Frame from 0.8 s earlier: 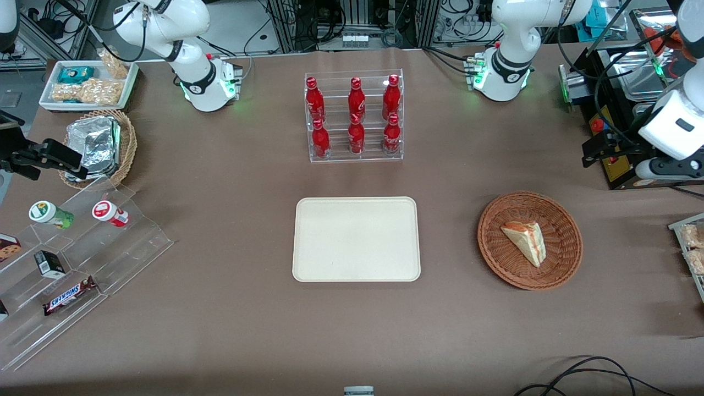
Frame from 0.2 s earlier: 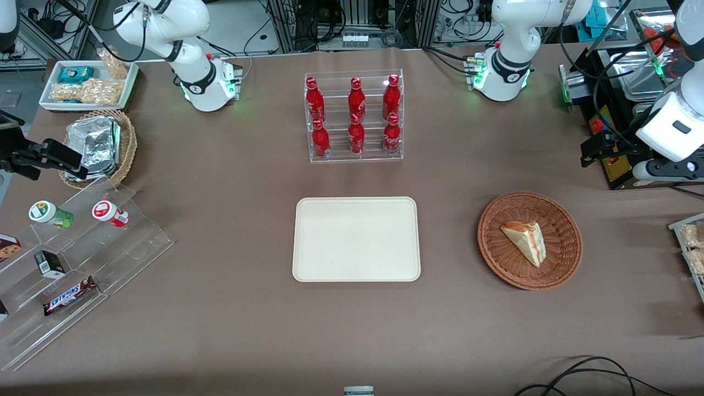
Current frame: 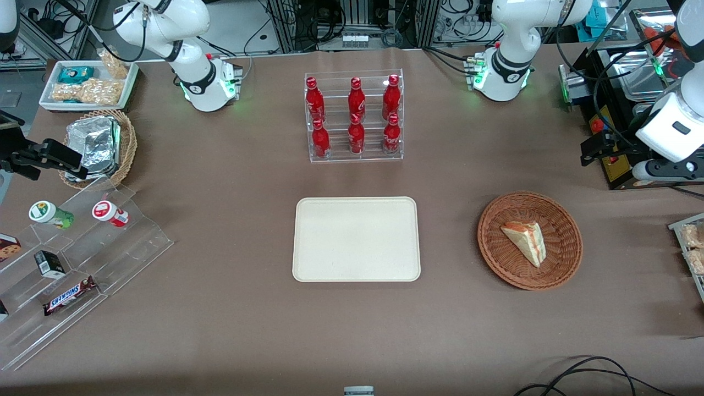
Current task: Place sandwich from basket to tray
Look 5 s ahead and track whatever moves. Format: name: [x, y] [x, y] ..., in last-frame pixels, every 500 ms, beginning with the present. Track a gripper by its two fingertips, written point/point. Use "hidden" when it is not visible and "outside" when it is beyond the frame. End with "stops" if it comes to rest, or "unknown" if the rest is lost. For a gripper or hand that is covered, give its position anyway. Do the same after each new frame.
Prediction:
triangular sandwich: [526, 242] [526, 242] [526, 242] [526, 242] [525, 242] [503, 238] [481, 235] [437, 236] [386, 238] [354, 242] [354, 243]
gripper: [584, 162]/[629, 162] [572, 162]/[614, 162] [537, 207]/[571, 203] [528, 235]/[549, 214] [523, 246]/[536, 222] [527, 229]/[533, 221] [494, 222]/[498, 218] [421, 230]/[426, 228] [366, 228]/[371, 227] [355, 229]/[360, 228] [352, 233]/[363, 231]

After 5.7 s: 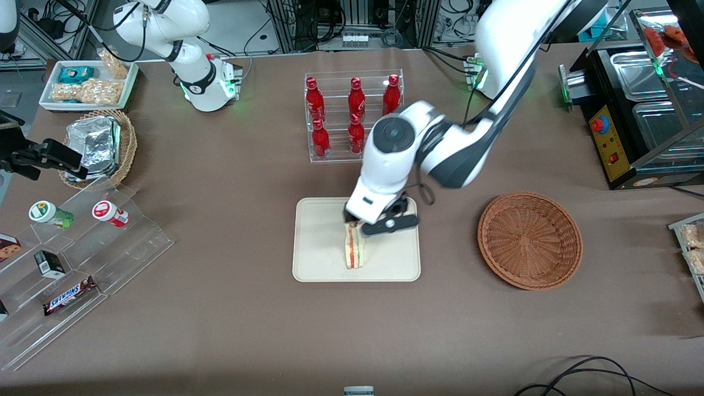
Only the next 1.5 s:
gripper: [357, 225]/[390, 218] [434, 229]/[466, 213] [486, 220]/[520, 205] [530, 188]/[568, 180]

